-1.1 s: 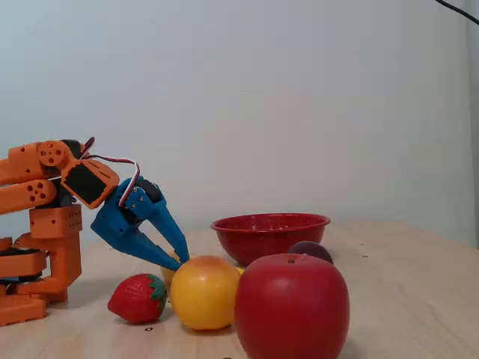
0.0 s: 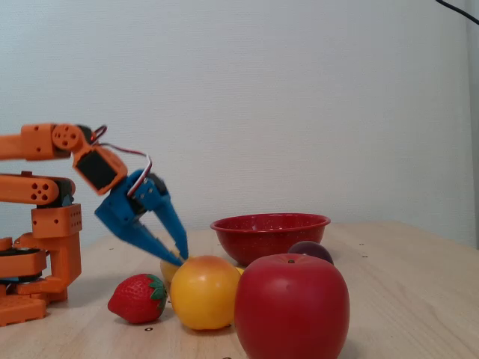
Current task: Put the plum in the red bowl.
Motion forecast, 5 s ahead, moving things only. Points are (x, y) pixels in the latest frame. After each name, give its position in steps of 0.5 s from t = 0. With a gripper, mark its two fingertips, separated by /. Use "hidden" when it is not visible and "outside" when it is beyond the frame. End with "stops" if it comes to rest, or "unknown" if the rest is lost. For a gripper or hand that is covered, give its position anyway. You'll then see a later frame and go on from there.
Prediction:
dark purple plum: (309, 265) (309, 265) (309, 265) (309, 265) (309, 265) (309, 265) (309, 265) (309, 265) (309, 265) (307, 256) (294, 205)
blue robot gripper: (182, 265)/(186, 259) (207, 238)/(212, 232) (232, 217)/(244, 211) (255, 224)/(292, 215) (260, 251)/(317, 241) (274, 268)/(335, 259) (277, 270)/(336, 263) (279, 272)/(338, 265) (282, 272)/(338, 264) (281, 264)/(336, 254) (271, 216)/(322, 199)

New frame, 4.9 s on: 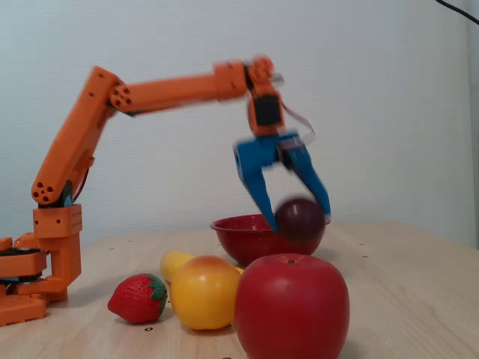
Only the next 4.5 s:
dark purple plum: (300, 220) (271, 144) (243, 148) (255, 198) (279, 223) (291, 233) (282, 233) (262, 234) (257, 234) (267, 233)
blue robot gripper: (276, 230)/(329, 215) (252, 160)/(295, 135) (228, 162)/(263, 139) (241, 211)/(274, 194) (245, 208)/(270, 197) (249, 173)/(260, 167) (231, 149)/(235, 143) (197, 176)/(201, 170) (188, 233)/(191, 226) (186, 263)/(190, 257)

